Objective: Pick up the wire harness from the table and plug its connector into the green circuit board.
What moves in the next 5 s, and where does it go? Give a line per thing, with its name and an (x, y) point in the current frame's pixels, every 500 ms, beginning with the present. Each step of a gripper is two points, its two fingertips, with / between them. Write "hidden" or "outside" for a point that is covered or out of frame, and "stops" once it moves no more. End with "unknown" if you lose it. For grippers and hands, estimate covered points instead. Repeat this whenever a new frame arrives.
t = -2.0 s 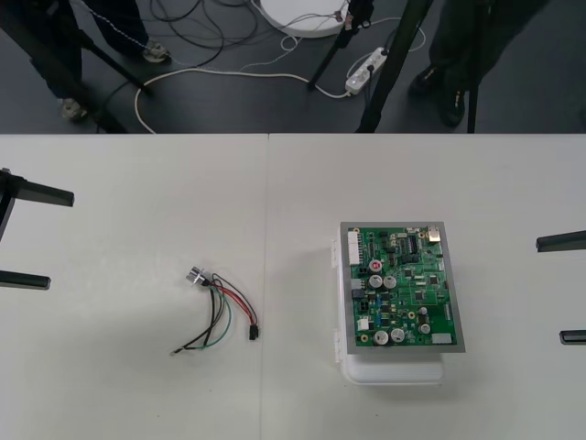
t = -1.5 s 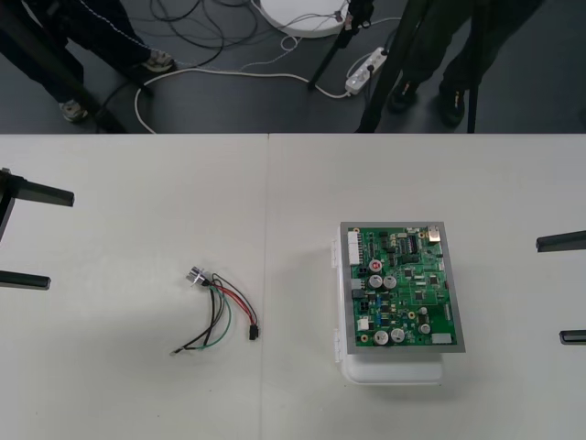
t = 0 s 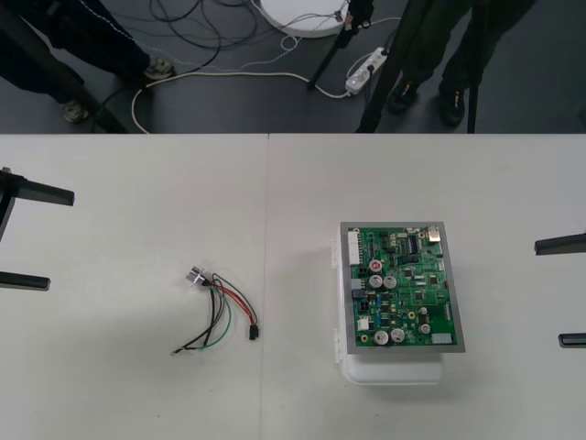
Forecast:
left gripper: (74, 198)/(49, 284) (82, 214)/(55, 297) (90, 229)/(61, 310) (103, 242)/(72, 320) (136, 244)/(104, 314) (170, 245)/(135, 308) (192, 243)/(158, 300) (199, 238)/(167, 291) (206, 234)/(176, 283) (211, 235)/(181, 281) (209, 244)/(180, 286)
right gripper: (535, 247)/(559, 340) (537, 242)/(557, 332) (539, 236)/(555, 324) (538, 233)/(551, 319) (524, 240)/(539, 328) (511, 248)/(526, 337) (505, 253)/(520, 343) (511, 253)/(523, 344) (515, 251)/(525, 344) stops

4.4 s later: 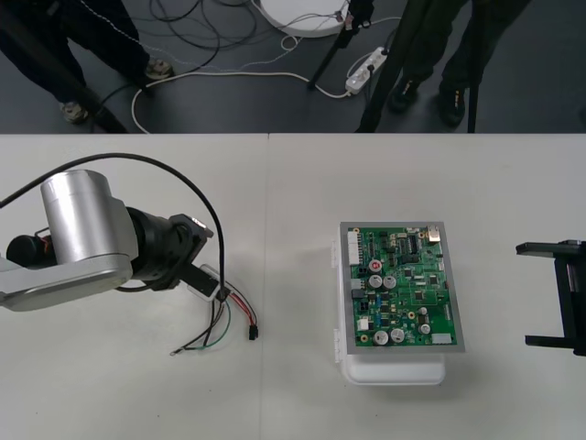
left gripper: (211, 234)/(181, 280) (210, 243)/(180, 285) (208, 251)/(179, 291) (208, 256)/(180, 294) (209, 258)/(182, 294) (207, 260)/(185, 289) (202, 268)/(190, 283) (201, 270)/(191, 282) (200, 270)/(191, 282) (200, 271)/(190, 283) (198, 274)/(190, 287)

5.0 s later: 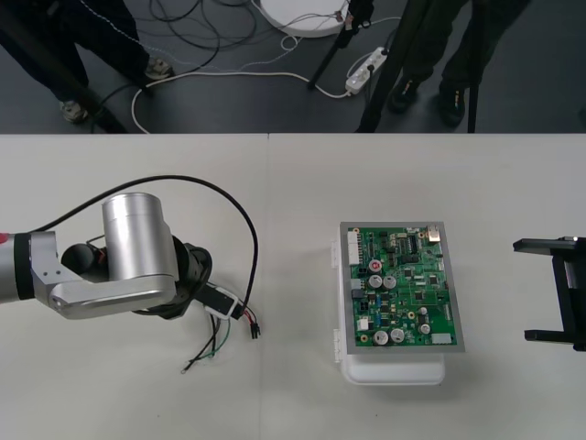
multicolored wire harness: (218, 313) (212, 305) (202, 280) (200, 257) (246, 234) (293, 212) (323, 191) (332, 175) (336, 165) stops
left gripper: (198, 274)/(190, 287) (183, 270)/(178, 285) (166, 253)/(163, 269) (161, 238)/(160, 255) (202, 222)/(205, 242) (246, 205)/(251, 227) (274, 190)/(281, 213) (282, 173)/(289, 196) (284, 162)/(292, 184) stops
right gripper: (513, 246)/(525, 335) (513, 246)/(525, 335) (513, 245)/(525, 335) (514, 244)/(525, 334) (514, 242)/(525, 332) (513, 241)/(526, 331) (501, 241)/(528, 332) (474, 227)/(493, 319) (452, 206)/(457, 293) (441, 184)/(428, 247) (438, 171)/(406, 204)

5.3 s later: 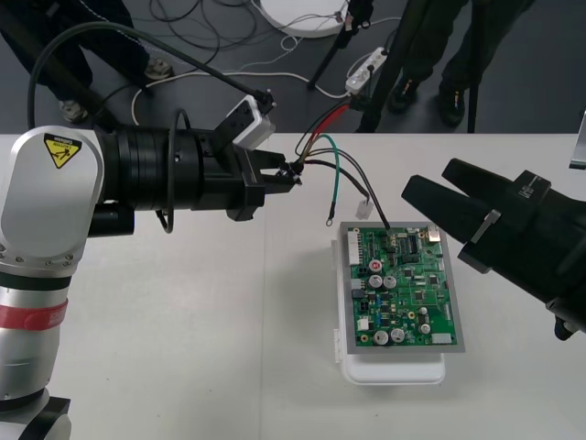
multicolored wire harness: (337, 165) (338, 166) (339, 167) (339, 167) (339, 167) (339, 167) (339, 167) (340, 166) (341, 164) (340, 162) (348, 154)
left gripper: (285, 161)/(294, 184) (286, 162)/(295, 185) (287, 162)/(296, 186) (287, 162)/(296, 186) (287, 162)/(296, 186) (287, 162)/(296, 186) (288, 162)/(296, 186) (289, 162)/(297, 186) (290, 161)/(298, 185) (290, 160)/(299, 184) (297, 155)/(305, 179)
right gripper: (445, 169)/(406, 186) (428, 159)/(385, 167) (410, 149)/(365, 149) (398, 133)/(352, 123) (384, 123)/(338, 112) (376, 118)/(330, 106) (378, 113)/(332, 99) (378, 113)/(332, 99) (368, 110)/(343, 102) (361, 107)/(352, 104) (361, 105)/(353, 101)

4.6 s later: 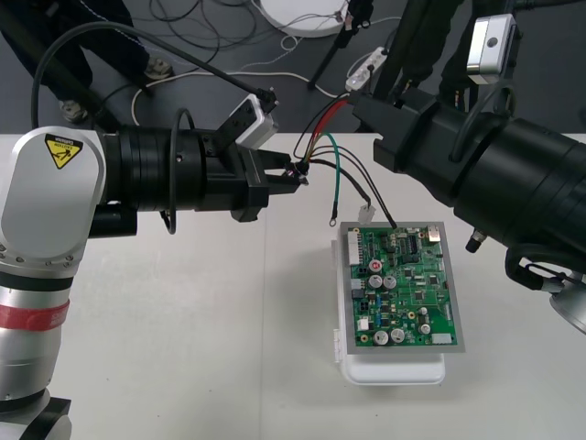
multicolored wire harness: (340, 162) (350, 152) (338, 152) (335, 151) (347, 153) (367, 168) (378, 180) (366, 188) (350, 199) (342, 206) (339, 210)
left gripper: (290, 160)/(299, 184) (299, 154)/(307, 178) (295, 136)/(318, 192) (292, 135)/(317, 198) (278, 143)/(297, 208) (272, 153)/(281, 223) (295, 156)/(295, 234) (312, 143)/(307, 235) (328, 128)/(324, 226) (345, 120)/(343, 219) (347, 123)/(344, 223)
right gripper: (361, 107)/(353, 104) (361, 104)/(353, 101) (361, 104)/(353, 101) (356, 104)/(348, 101) (380, 106)/(374, 106) (408, 127)/(404, 133) (419, 145)/(415, 156) (406, 159)/(401, 171) (388, 173)/(383, 186) (379, 181)/(375, 194) (376, 185)/(371, 198)

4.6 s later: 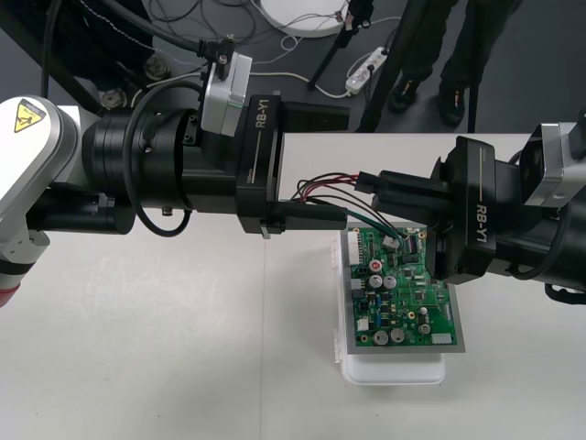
multicolored wire harness: (341, 207) (338, 211) (336, 214) (334, 217) (334, 217) (335, 216) (335, 215) (334, 214) (326, 217) (307, 225) (283, 226)
left gripper: (349, 118)/(347, 218) (347, 124)/(343, 224) (345, 130)/(338, 230) (343, 137)/(334, 236) (342, 168)/(339, 200) (343, 177)/(341, 191) (343, 178)/(342, 189) (340, 176)/(338, 187) (328, 180)/(327, 191) (304, 190)/(304, 201) (275, 192)/(277, 203)
right gripper: (378, 182)/(374, 195) (375, 186)/(370, 199) (372, 189)/(367, 202) (369, 192)/(363, 205) (369, 192)/(363, 205) (370, 190)/(364, 204) (372, 164)/(361, 228) (380, 156)/(371, 251) (401, 177)/(403, 277) (460, 211)/(477, 305) (514, 236)/(541, 324)

